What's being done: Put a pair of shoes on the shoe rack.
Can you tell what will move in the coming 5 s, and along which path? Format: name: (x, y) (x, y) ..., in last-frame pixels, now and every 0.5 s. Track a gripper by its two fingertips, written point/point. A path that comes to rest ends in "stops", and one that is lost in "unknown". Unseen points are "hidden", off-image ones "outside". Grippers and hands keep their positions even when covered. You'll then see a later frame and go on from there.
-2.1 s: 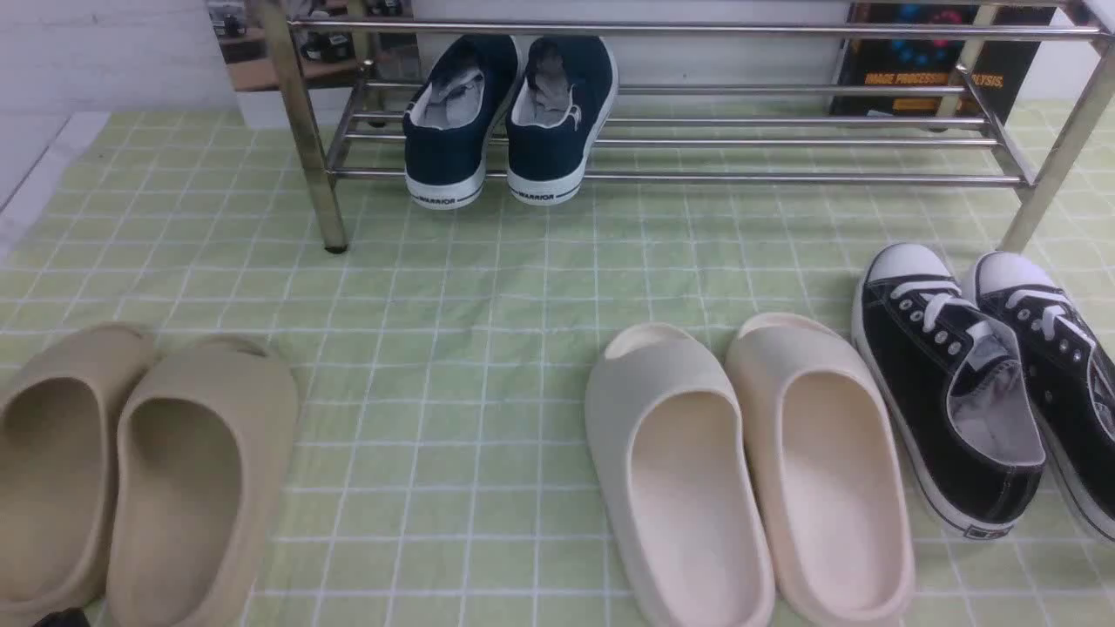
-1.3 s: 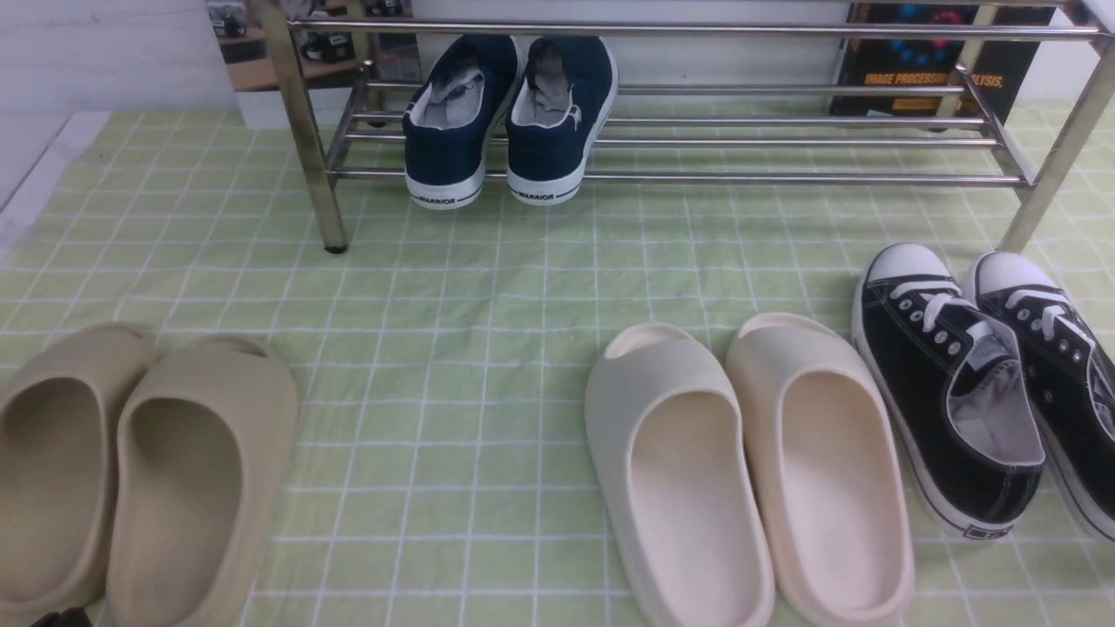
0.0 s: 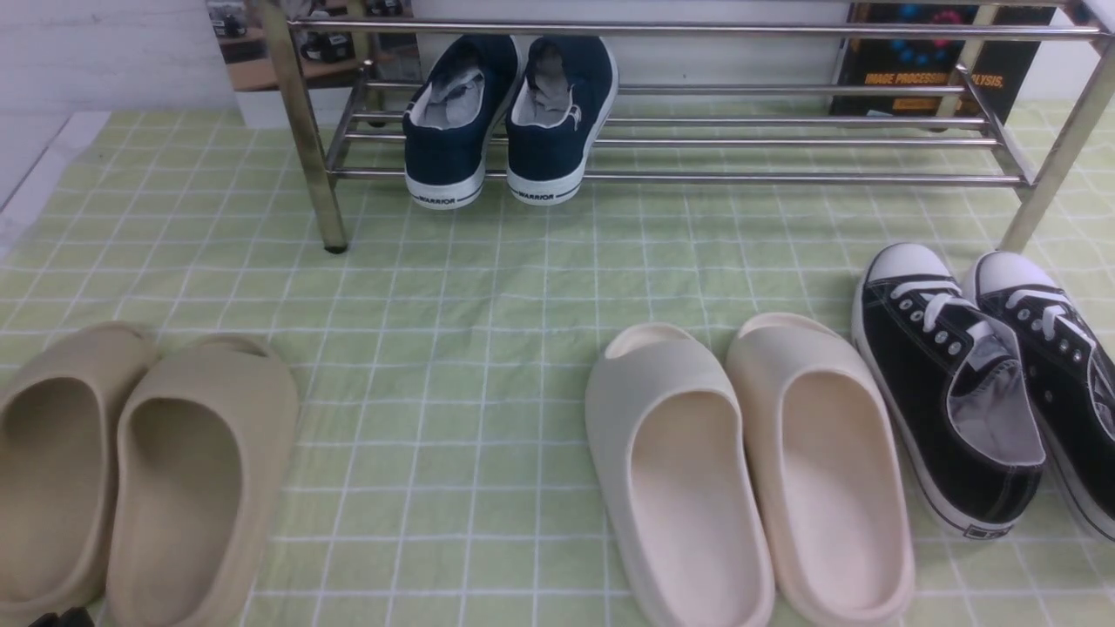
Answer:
black canvas sneaker: (950, 388) (950, 388) (950, 388) (937, 341) (922, 283) (876, 205) (822, 152) (795, 133) (781, 125) stops
robot's right gripper: outside outside (980, 451)/(1019, 436) (939, 478)/(946, 475) (970, 366)/(973, 365) (866, 252)/(869, 251) (794, 200)/(797, 199) (778, 168)/(781, 167) (775, 159)/(789, 151) (825, 120)/(885, 94) (1059, 363)/outside

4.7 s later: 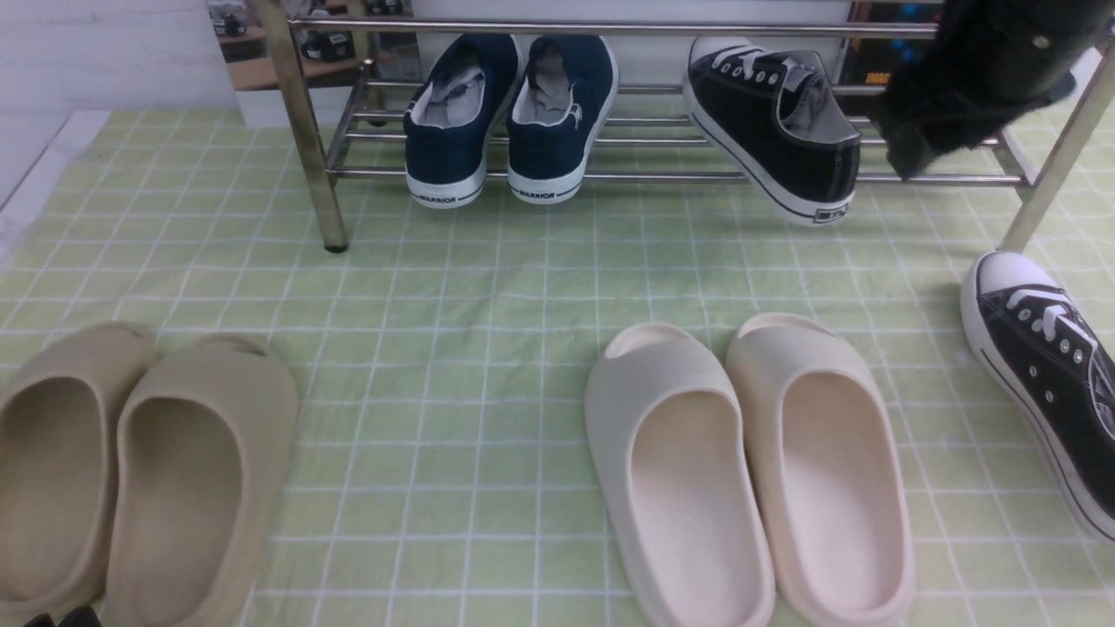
black canvas sneaker: (1061, 392) (1061, 392) (1075, 374) (1082, 344) (1057, 269) (1011, 231) (964, 193) (919, 153) (885, 119) (877, 122) (878, 125)
robot's right gripper: (895, 173)/(956, 145) (1105, 447)/outside (1082, 489)/outside (1107, 371)/(1111, 371) (1028, 311)/(1030, 311) (987, 306)/(991, 306) (970, 212)/(973, 211) (899, 180)/(902, 179) (873, 150)/(875, 149) (859, 156)/(867, 152) (900, 141)/(955, 114)

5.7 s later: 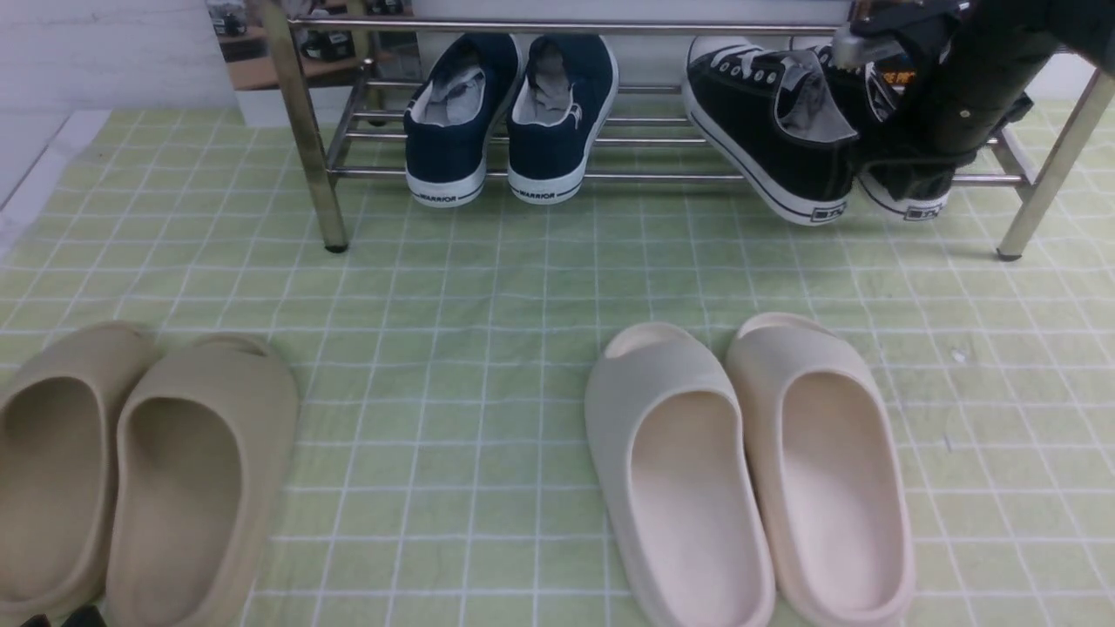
robot's right gripper: (892, 193)/(892, 193) (968, 85)/(969, 85) outside outside outside outside outside stops

